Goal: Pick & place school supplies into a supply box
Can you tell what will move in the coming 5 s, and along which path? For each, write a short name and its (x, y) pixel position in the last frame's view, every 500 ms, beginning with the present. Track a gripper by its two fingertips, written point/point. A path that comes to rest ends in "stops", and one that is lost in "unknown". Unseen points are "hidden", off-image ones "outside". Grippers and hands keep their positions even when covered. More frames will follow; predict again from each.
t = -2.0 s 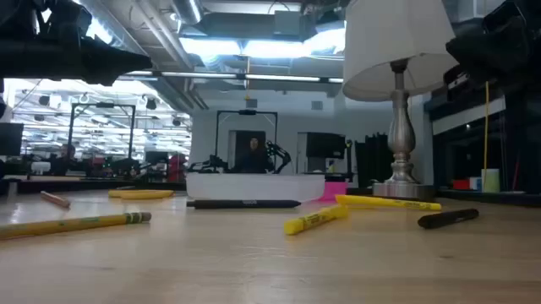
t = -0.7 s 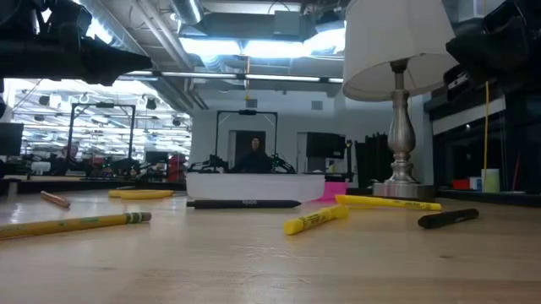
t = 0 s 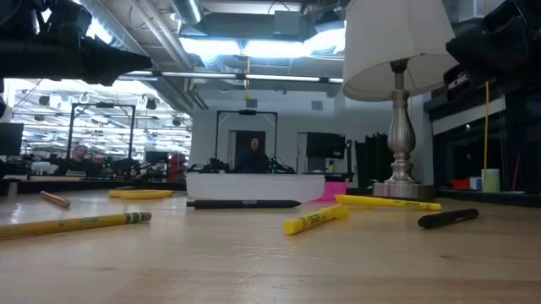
robot's left gripper: (151, 65)/(150, 62) (151, 65)/(150, 62) (151, 65)/(150, 62) (151, 65)/(150, 62) (151, 65)/(150, 62) (151, 65)/(150, 62) (151, 65)/(150, 62) (151, 71)/(148, 69) (146, 75)/(146, 75) (150, 88)/(150, 88) (163, 97)/(163, 97)
robot's right gripper: (454, 42)/(451, 45) (454, 42)/(451, 45) (454, 42)/(451, 45) (454, 42)/(451, 45) (454, 43)/(451, 45) (428, 60)/(426, 61) (428, 73)/(426, 74) (421, 81)/(421, 82) (412, 57)/(412, 57) (384, 66)/(384, 66) (373, 67)/(373, 67)

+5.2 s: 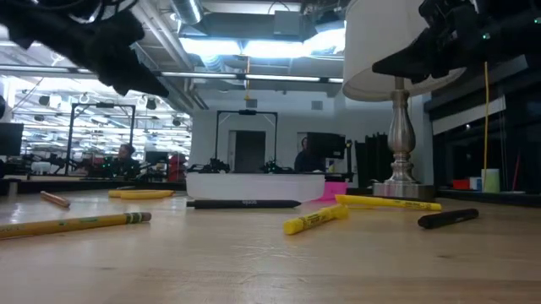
robot's left gripper: (168, 95)/(168, 95) (178, 94)/(178, 94) (176, 97)/(177, 97) (163, 112)/(167, 109) (146, 137)/(152, 134) (151, 138)/(154, 136) (137, 143)/(144, 142) (126, 154)/(137, 154) (124, 174)/(135, 177) (132, 184)/(144, 187) (129, 194)/(139, 198)
robot's right gripper: (373, 66)/(373, 67) (373, 65)/(372, 66) (372, 65)/(372, 66) (372, 65)/(372, 66) (370, 72)/(370, 73) (367, 87)/(367, 87) stops

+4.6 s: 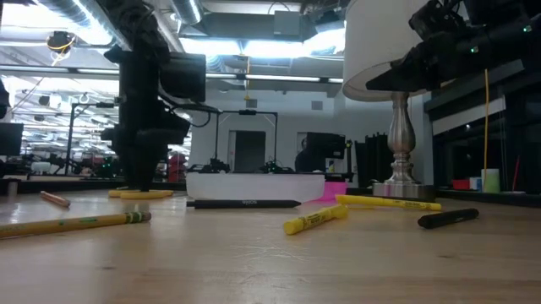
yellow-handled scissors: (153, 193) (153, 193) (153, 193) (156, 192) (160, 179) (170, 149) (185, 123) (199, 100) (207, 89) (235, 100) (252, 123)
robot's left gripper: (133, 187)/(144, 191) (128, 196)/(139, 200) (131, 197)/(140, 200) (135, 197)/(137, 198) (129, 176)/(132, 178) (148, 153)/(149, 154) (168, 136)/(168, 135) (184, 118)/(183, 118) (192, 102)/(190, 101) (216, 123)/(214, 124) (221, 136)/(218, 136)

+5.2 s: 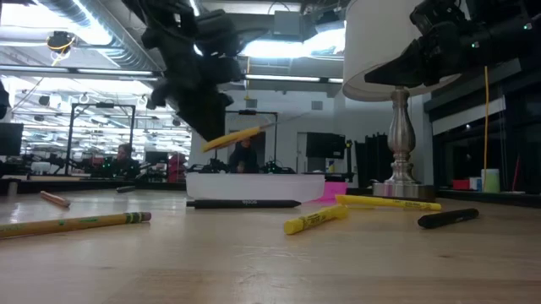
yellow-handled scissors: (253, 133) (252, 151) (253, 164) (254, 165) (254, 165) (255, 180) (258, 182) (256, 190) stops
robot's left gripper: (220, 145)/(217, 145) (221, 160)/(217, 160) (218, 174)/(214, 175) (220, 174)/(216, 175) (220, 173)/(216, 175) (224, 172)/(219, 174) (231, 169)/(226, 171) (234, 156)/(229, 158) (221, 90)/(220, 90) (195, 84)/(195, 84) (189, 90)/(188, 89)
robot's right gripper: (365, 77)/(365, 78) (365, 78)/(365, 78) (365, 78)/(365, 78) (365, 78)/(365, 78) (365, 78)/(365, 78) (365, 78)/(365, 78) (365, 78)/(365, 78) (365, 78)/(365, 78) (365, 78)/(365, 79) (366, 81)/(366, 81) (364, 96)/(364, 96)

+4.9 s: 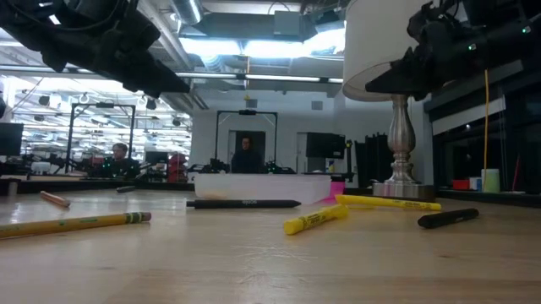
robot's right gripper: (366, 88)/(366, 88) (351, 119)/(351, 119) (382, 148)/(383, 148) (387, 162)/(388, 162) (402, 175)/(403, 175) (393, 176)/(397, 175) (388, 181)/(397, 179) (386, 193)/(394, 190) (384, 205)/(392, 203) (387, 206)/(389, 206) (384, 203)/(386, 203)

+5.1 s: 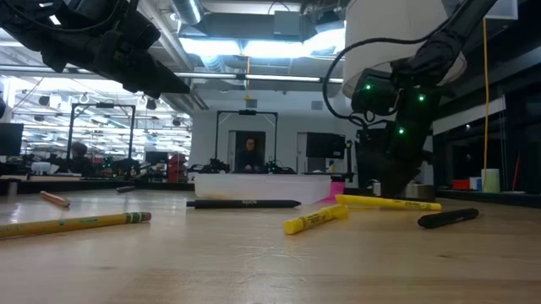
black pen: (391, 200) (395, 171) (374, 133) (345, 104) (333, 93) (313, 120) (292, 148) (276, 171) (276, 175) hidden hidden
robot's right gripper: (384, 202)/(386, 201) (382, 175)/(383, 175) (358, 127)/(359, 127) (331, 92)/(332, 94) (326, 80)/(326, 82) (288, 103)/(289, 104) (262, 134)/(263, 135) (269, 174)/(270, 174) (267, 175)/(271, 176) (252, 159)/(255, 160) (293, 115)/(293, 115)

